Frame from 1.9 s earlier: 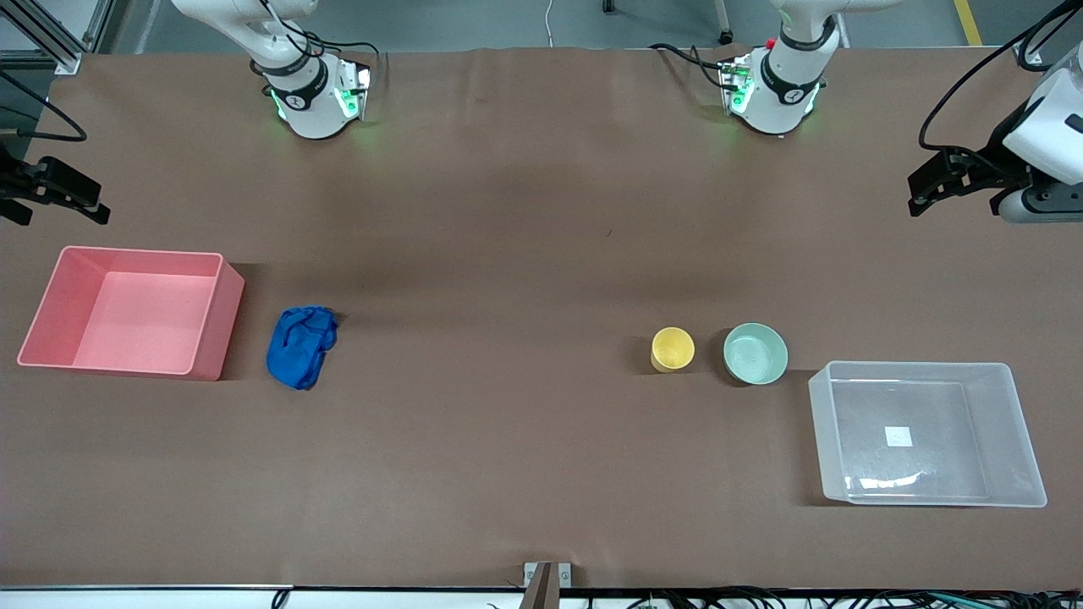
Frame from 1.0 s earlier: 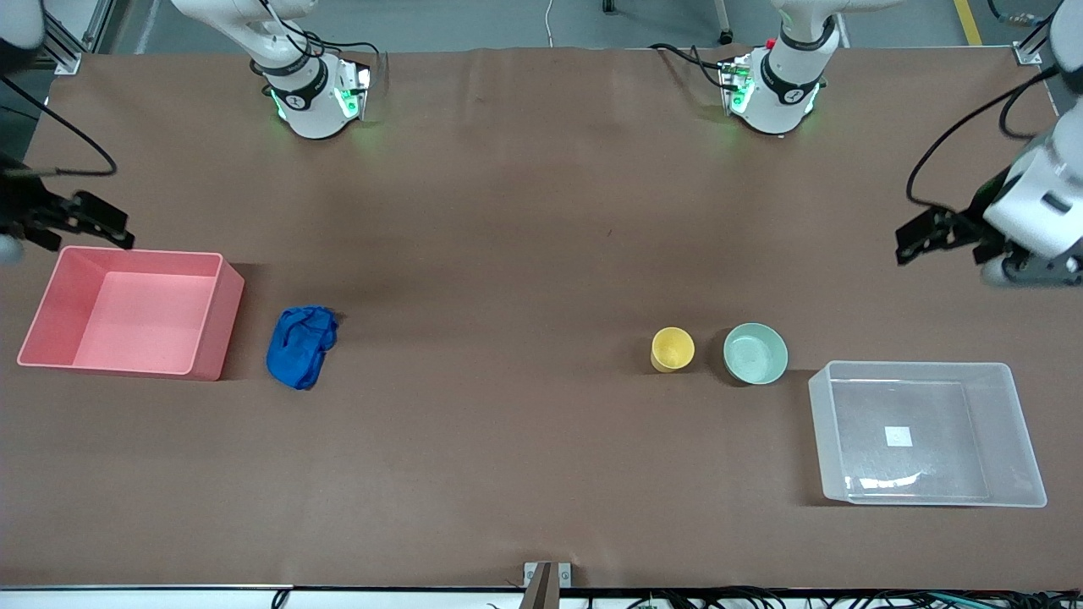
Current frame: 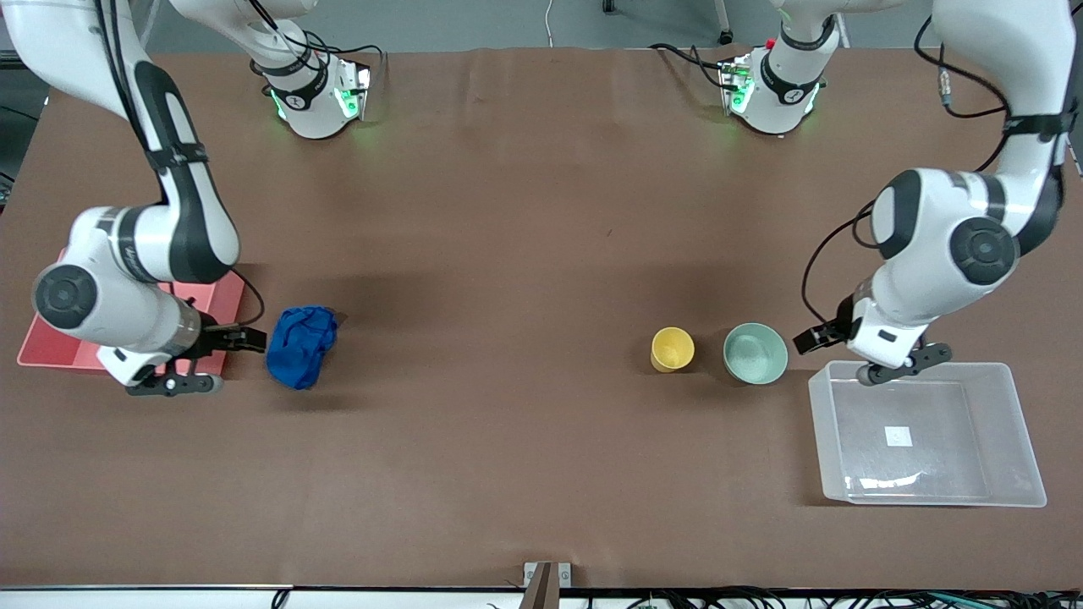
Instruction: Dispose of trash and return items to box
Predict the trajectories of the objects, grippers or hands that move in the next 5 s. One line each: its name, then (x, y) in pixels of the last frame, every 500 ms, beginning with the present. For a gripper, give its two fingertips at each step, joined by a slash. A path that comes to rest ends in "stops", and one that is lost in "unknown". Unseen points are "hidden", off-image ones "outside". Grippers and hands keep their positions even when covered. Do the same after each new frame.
crumpled blue cloth: (301, 347) (301, 347) (302, 347) (303, 347) (266, 336) (170, 299) (133, 282) (147, 296) (156, 308) (172, 326) (178, 332)
mint green bowl: (755, 354) (755, 354) (754, 354) (750, 357) (762, 370) (842, 394) (887, 411) (883, 413) (868, 410) stops
robot's left gripper: (802, 349)/(846, 335) (768, 351)/(801, 336) (761, 352)/(788, 339) (763, 349)/(775, 344) (784, 359)/(785, 358) (873, 385)/(874, 384) (921, 411)/(922, 411) (914, 411)/(915, 411) (892, 406)/(900, 405) (893, 418)/(936, 413) (838, 396)/(891, 389)
robot's right gripper: (211, 350)/(260, 347) (253, 356)/(298, 355) (266, 355)/(305, 354) (289, 351)/(295, 351) (250, 340)/(253, 340) (140, 302)/(144, 302) (103, 285)/(106, 285) (123, 301)/(127, 301) (131, 311)/(136, 311) (96, 318)/(136, 321) (60, 321)/(115, 323)

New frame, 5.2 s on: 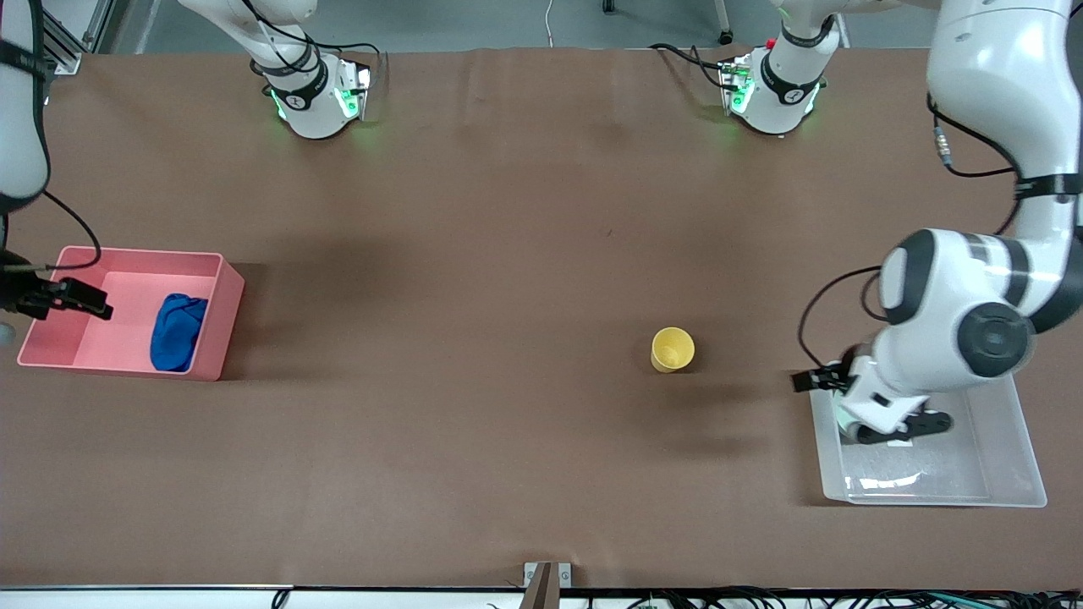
yellow cup: (672, 350) (672, 350) (672, 350) (679, 353) (724, 370) (779, 387) (891, 400) (899, 404) (879, 403) stops
robot's left gripper: (803, 384)/(855, 375) (731, 366)/(780, 355) (678, 358)/(718, 347) (678, 353)/(696, 349) (696, 361)/(697, 361) (807, 389)/(809, 388) (916, 403)/(918, 403) (919, 408)/(921, 408) (898, 406)/(901, 406) (886, 412)/(916, 414) (933, 411)/(995, 416)
robot's right gripper: (48, 314)/(107, 314) (43, 253)/(109, 251) outside/(68, 202) (31, 200)/(105, 197) (30, 207)/(105, 204) (34, 220)/(108, 217) stops

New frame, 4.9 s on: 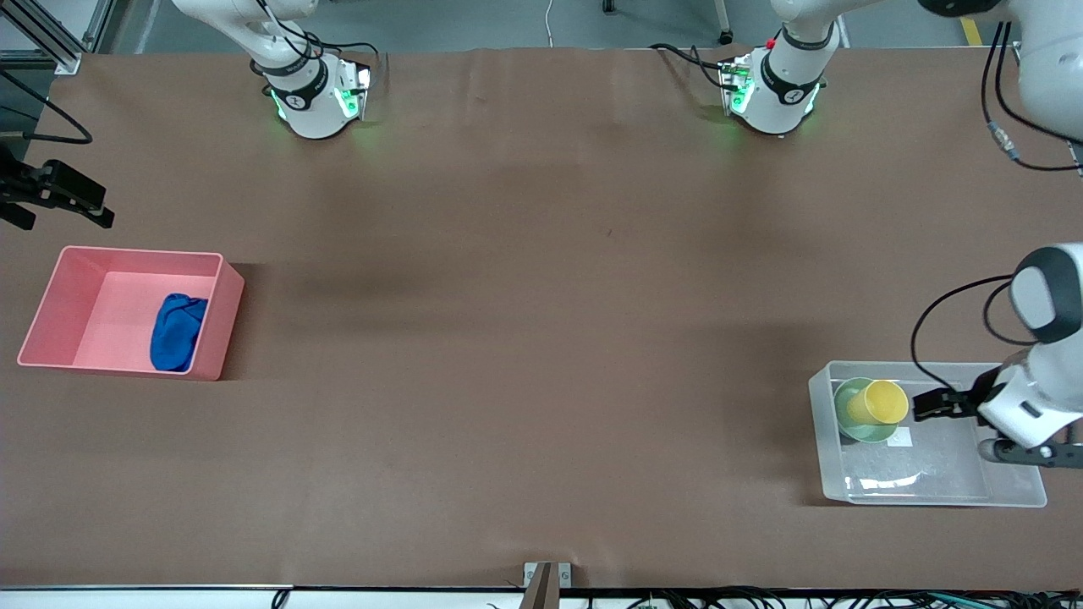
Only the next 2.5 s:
robot's left gripper: (919, 416)/(977, 420) (940, 376)/(1010, 384) (953, 300)/(1027, 308) (961, 223)/(1039, 222) (920, 195)/(996, 196) (914, 177)/(990, 178)

